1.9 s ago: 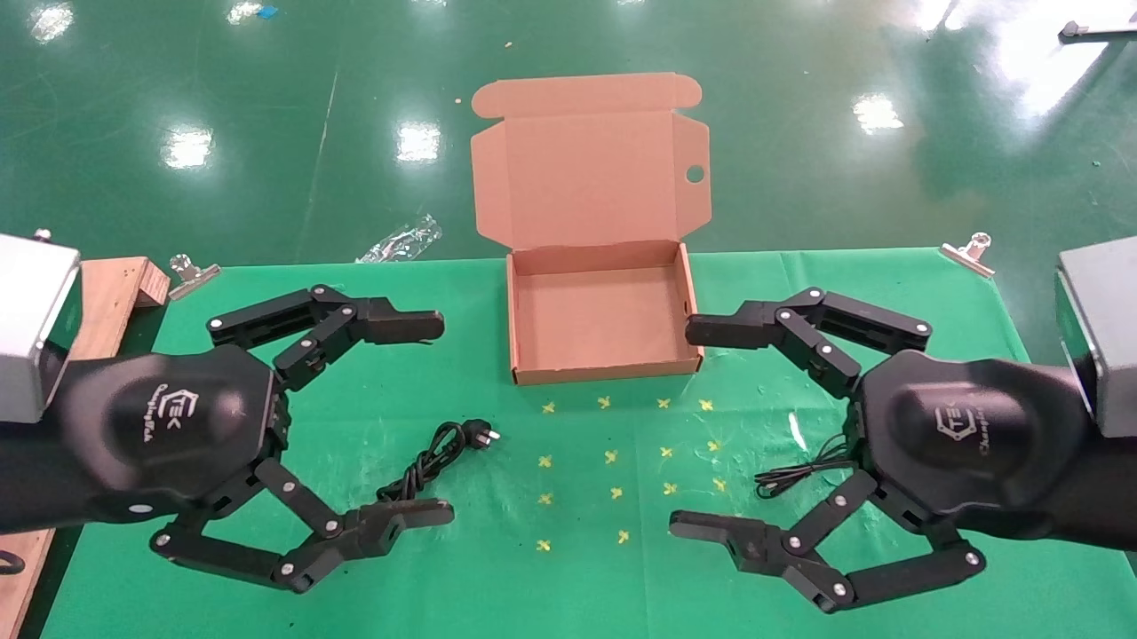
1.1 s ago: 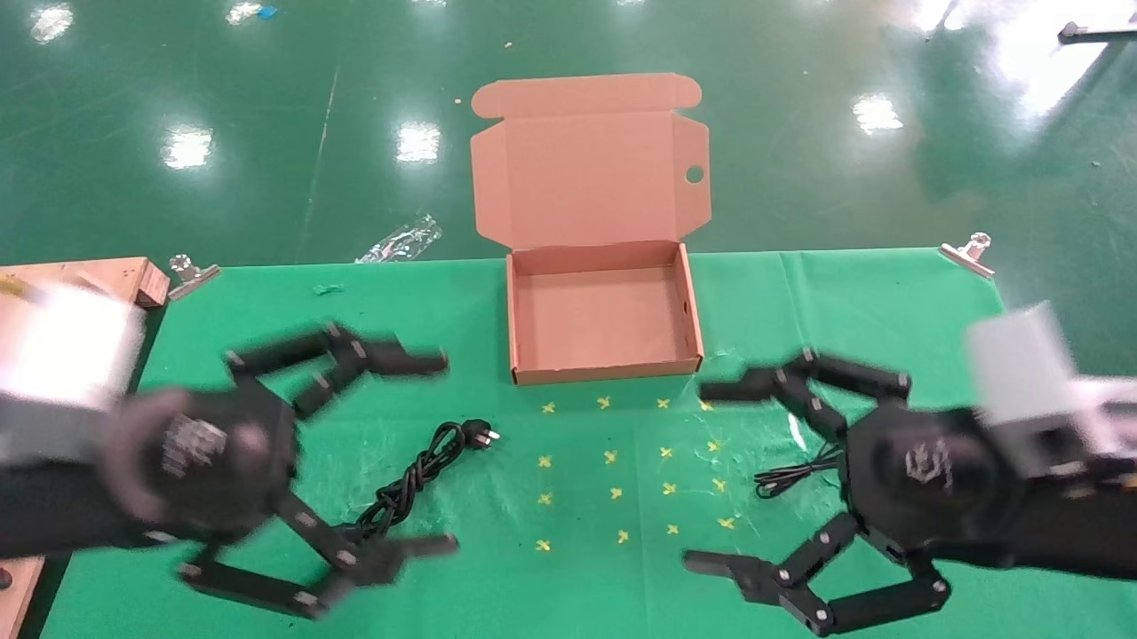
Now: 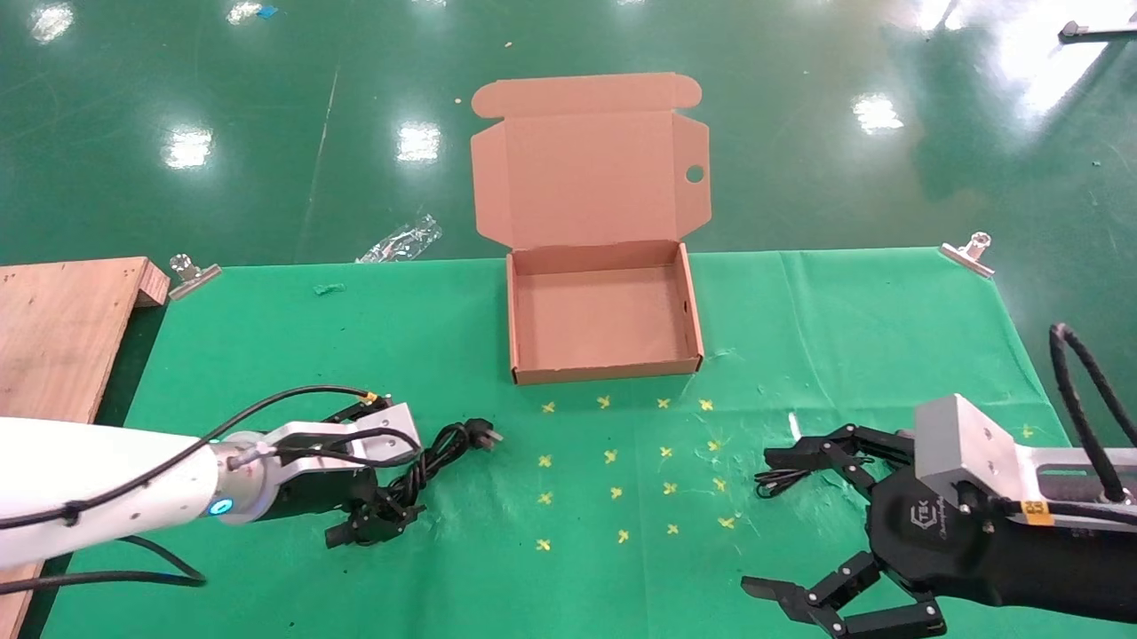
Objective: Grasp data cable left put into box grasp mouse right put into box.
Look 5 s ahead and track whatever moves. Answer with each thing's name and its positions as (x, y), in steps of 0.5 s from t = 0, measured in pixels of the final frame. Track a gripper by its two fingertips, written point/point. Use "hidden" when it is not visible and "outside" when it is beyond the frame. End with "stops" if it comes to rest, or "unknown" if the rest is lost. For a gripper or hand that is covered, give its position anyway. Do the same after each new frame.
robot's left gripper: (412, 507)/(397, 441) (411, 503)/(393, 439) (411, 503)/(393, 439) (411, 503)/(394, 439) (412, 498)/(397, 444) (412, 485)/(404, 456) (411, 477)/(407, 463) stops
robot's right gripper: (754, 559)/(771, 462) (781, 572)/(796, 486) (806, 525)/(817, 452) (803, 513)/(815, 445) (802, 511)/(812, 451) (800, 498)/(805, 465) (804, 483)/(806, 471) (816, 476)/(820, 454) (814, 479)/(821, 434) (814, 482)/(822, 435) (814, 456)/(819, 430)

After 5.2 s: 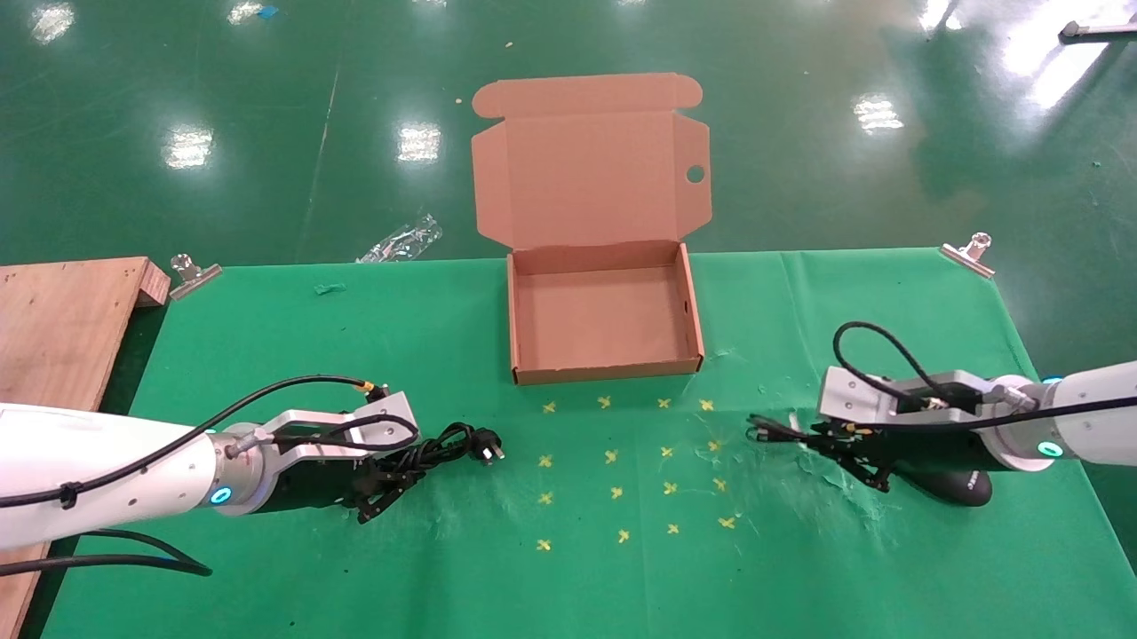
black bundled power cable: (419, 458) (510, 325) (633, 288) (619, 304) (605, 307) stops
black wired mouse: (904, 463) (911, 424) (892, 327) (836, 293) (662, 274) (618, 312) (626, 321) (628, 326) stops
robot's left gripper: (417, 468)/(413, 455) (513, 358)/(510, 343) (614, 302)/(613, 288) (574, 282)/(569, 259) (457, 245)/(436, 201) (453, 254)/(424, 192) (455, 256)/(423, 191) (456, 256)/(425, 191) (456, 259)/(425, 193) (458, 325)/(428, 262) (475, 398)/(448, 331)
robot's right gripper: (819, 435)/(823, 418) (864, 361)/(866, 355) (926, 295)/(928, 289) (866, 230)/(868, 224) (669, 231)/(670, 225) (619, 266)/(620, 261) (620, 269)/(623, 255) (615, 289)/(626, 248) (620, 312)/(644, 244) (639, 341)/(669, 255) (673, 410)/(696, 295)

